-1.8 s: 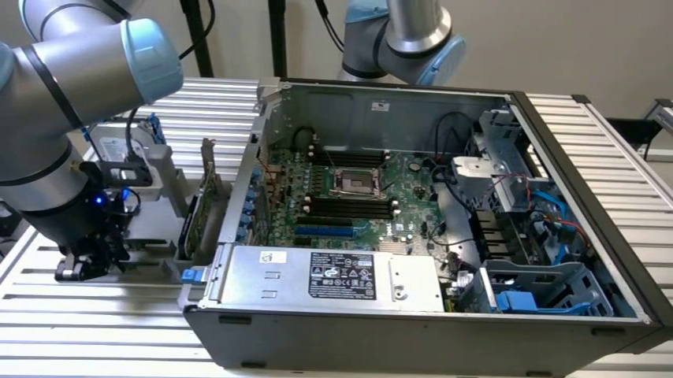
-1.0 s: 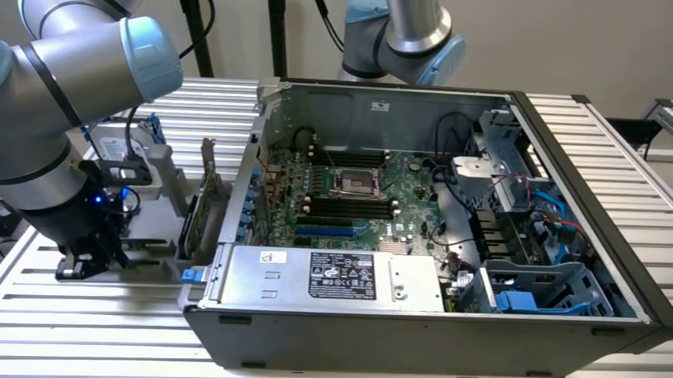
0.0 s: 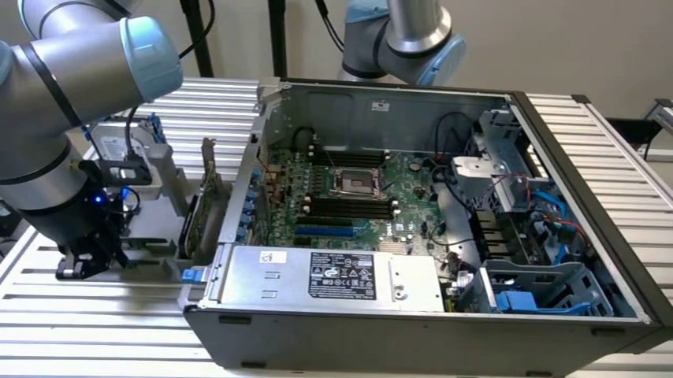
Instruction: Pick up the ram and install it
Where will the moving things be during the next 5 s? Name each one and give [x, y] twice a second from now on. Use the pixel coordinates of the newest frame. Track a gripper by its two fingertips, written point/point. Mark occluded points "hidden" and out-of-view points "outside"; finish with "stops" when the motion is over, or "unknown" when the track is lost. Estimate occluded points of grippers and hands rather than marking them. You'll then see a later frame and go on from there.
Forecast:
green RAM stick: [115, 264] [113, 261] [109, 256] [104, 248] [99, 240] [99, 230] [102, 219] [112, 207] [124, 194] [136, 182] [152, 172]
gripper: [118, 264]/[117, 266] [117, 262]/[116, 265] [114, 258]/[113, 260] [109, 249]/[108, 251] [105, 239]/[104, 242] [103, 229]/[102, 231] [108, 218]/[107, 220] [119, 206]/[118, 208] [132, 193]/[131, 196] [146, 180]/[145, 182] [162, 167]/[161, 170]

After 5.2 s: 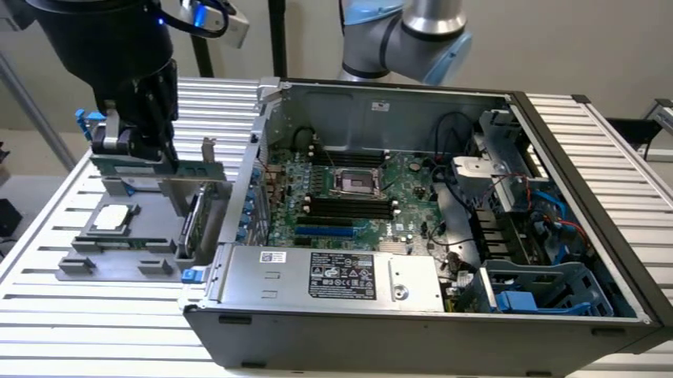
green RAM stick: [159, 168] [181, 168] [202, 168] [225, 167] [247, 168] [269, 169] [291, 170] [312, 171] [328, 166] [340, 159] [348, 152]
gripper: [170, 166]/[170, 169] [192, 165]/[192, 168] [215, 165]/[214, 168] [236, 165]/[236, 168] [258, 166]/[258, 168] [279, 166]/[279, 169] [301, 168]/[301, 170] [322, 169]/[322, 172] [339, 166]/[339, 168] [348, 157]/[348, 159] [357, 149]/[357, 151]

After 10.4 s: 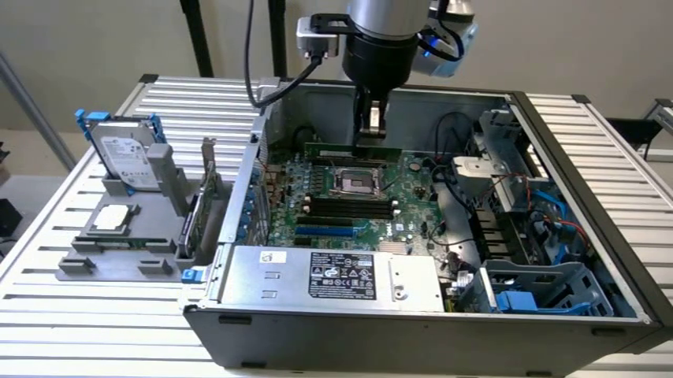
green RAM stick: [352, 153] [353, 158] [353, 162] [353, 168] [354, 173] [354, 178] [354, 183] [354, 187] [354, 192] [353, 196] [353, 200]
gripper: [359, 152]/[359, 154] [358, 157]/[359, 159] [359, 162]/[359, 164] [359, 168]/[359, 170] [358, 173]/[358, 175] [359, 177]/[359, 179] [361, 182]/[361, 184] [360, 186]/[360, 188] [360, 190]/[360, 192] [359, 194]/[359, 196] [358, 198]/[358, 200]

